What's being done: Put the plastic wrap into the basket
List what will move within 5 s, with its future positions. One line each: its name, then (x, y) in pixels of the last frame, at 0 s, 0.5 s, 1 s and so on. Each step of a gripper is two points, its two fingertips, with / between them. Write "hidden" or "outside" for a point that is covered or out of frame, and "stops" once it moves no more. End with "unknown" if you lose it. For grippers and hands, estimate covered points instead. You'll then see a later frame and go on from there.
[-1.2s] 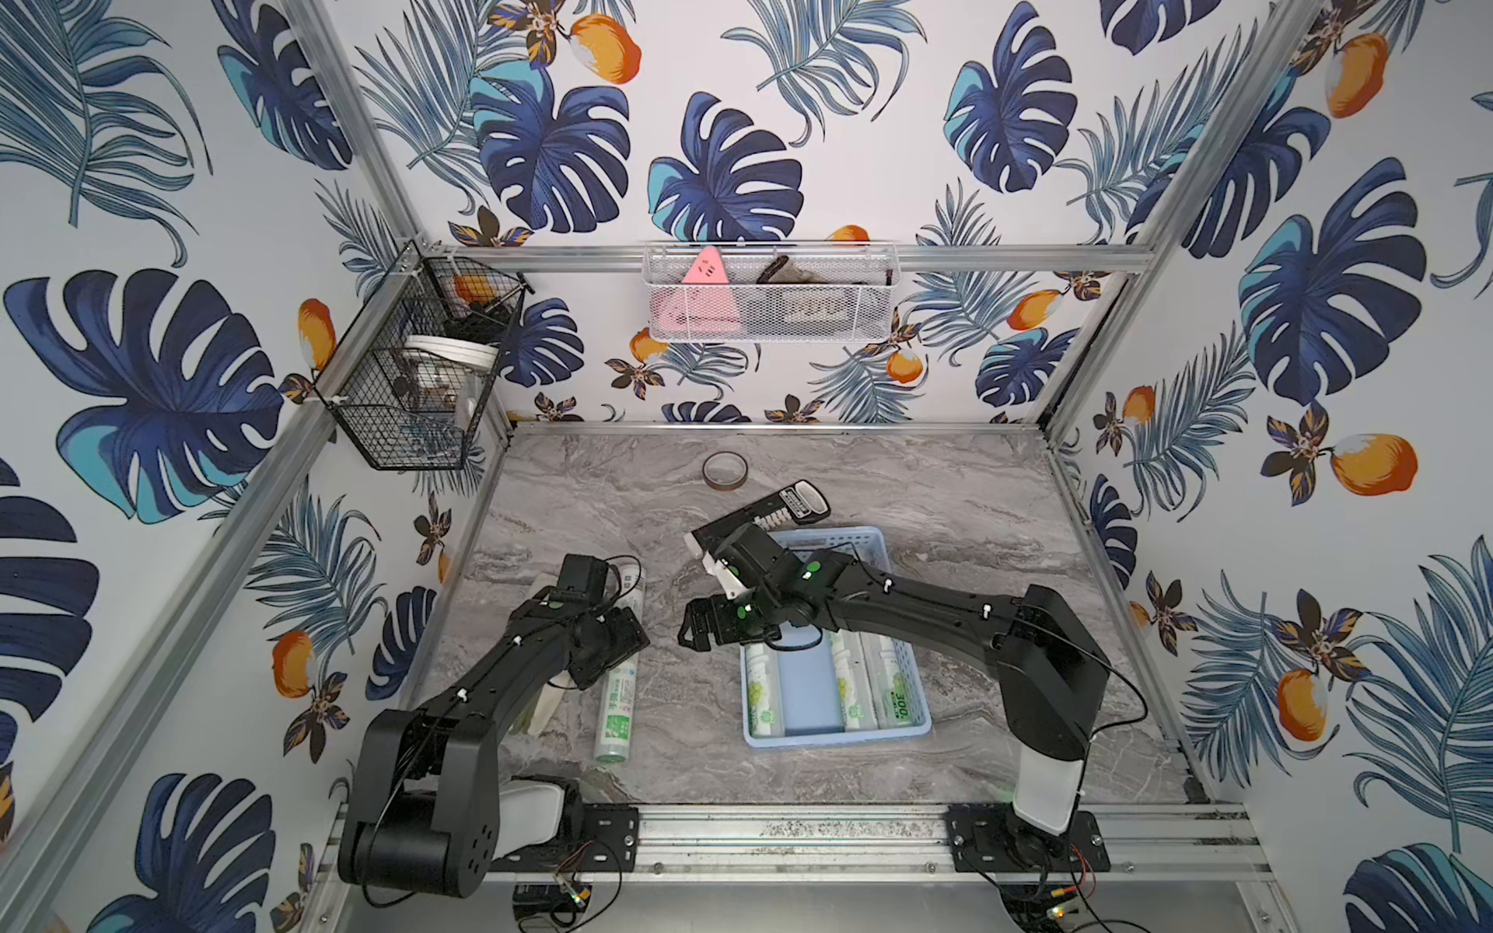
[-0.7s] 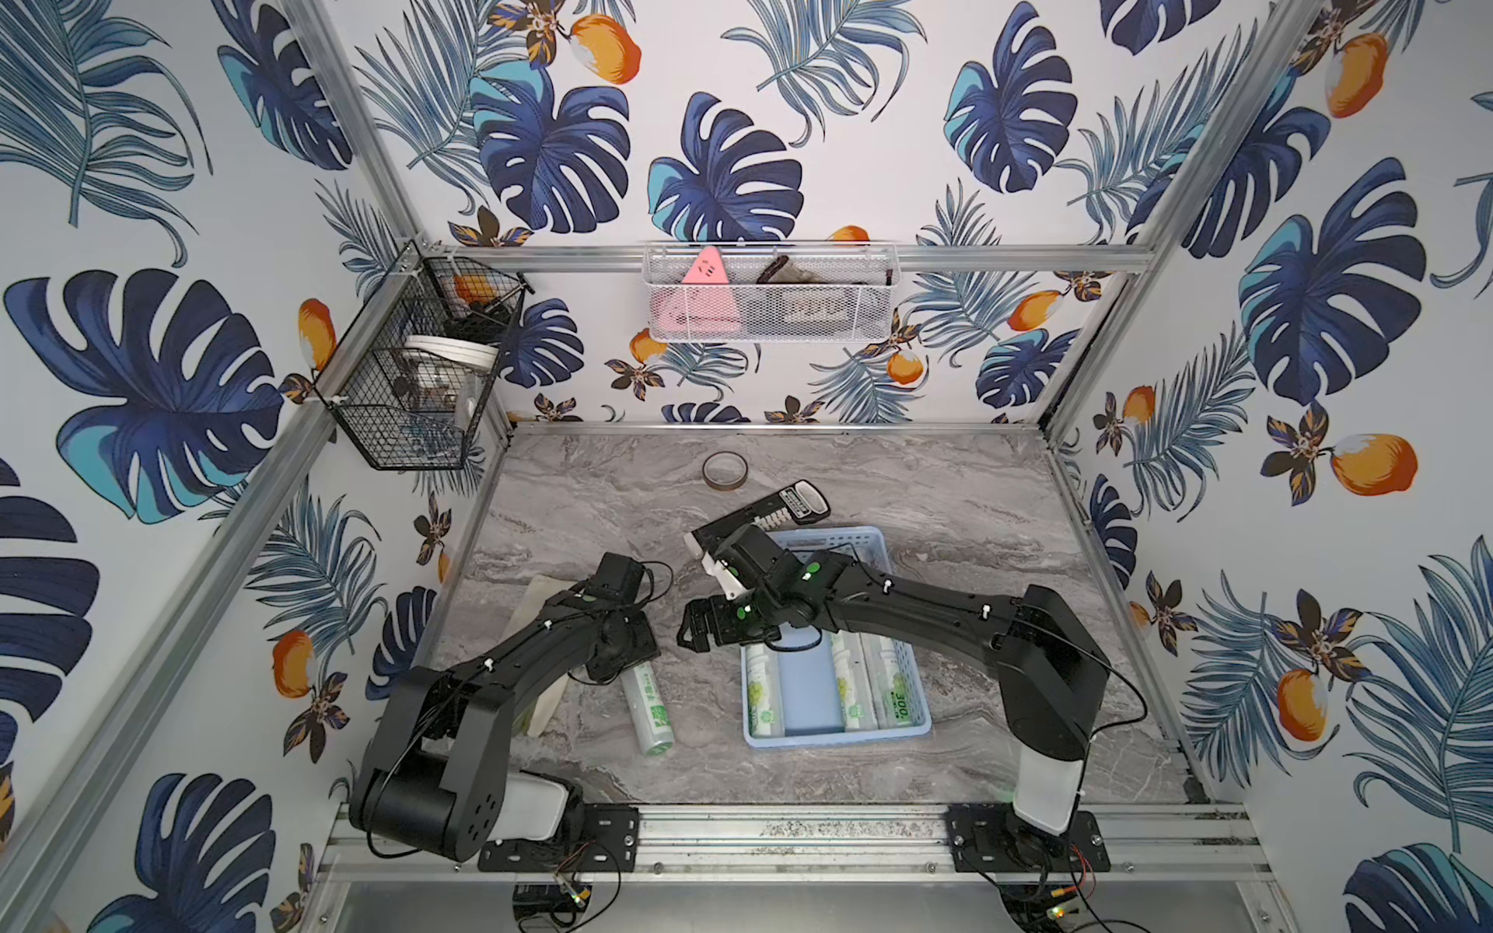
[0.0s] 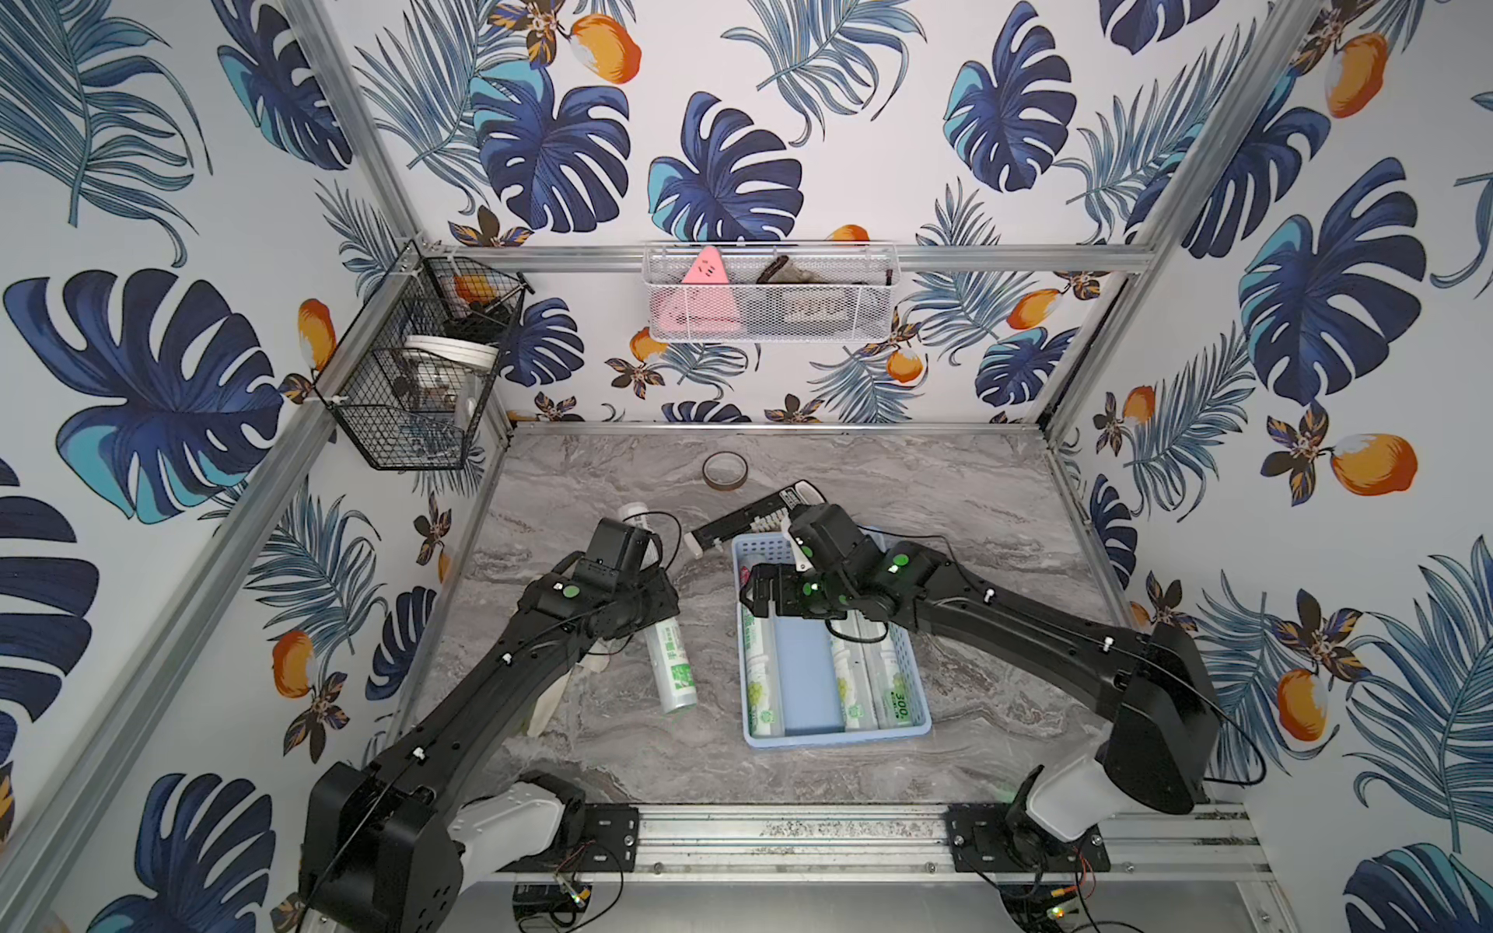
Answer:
white and green plastic wrap roll: (656, 606) (750, 612) (799, 630) (803, 638) (807, 641) stops
robot's left gripper: (646, 608)/(676, 596) (753, 609)/(784, 602) (793, 621)/(823, 615) (793, 631)/(822, 624) (792, 637)/(822, 631) (787, 640)/(824, 633) (748, 593)/(796, 590) (591, 569)/(654, 561) (583, 572)/(640, 572) (574, 559)/(630, 555) (579, 561)/(636, 558)
robot's right gripper: (742, 596)/(797, 598) (815, 572)/(867, 589) (829, 589)/(880, 611) (829, 594)/(880, 615) (841, 588)/(894, 609) (853, 581)/(907, 602) (955, 538)/(1018, 562) (968, 575)/(1028, 591) (943, 568)/(998, 576) (939, 557)/(994, 563) (940, 557)/(995, 563)

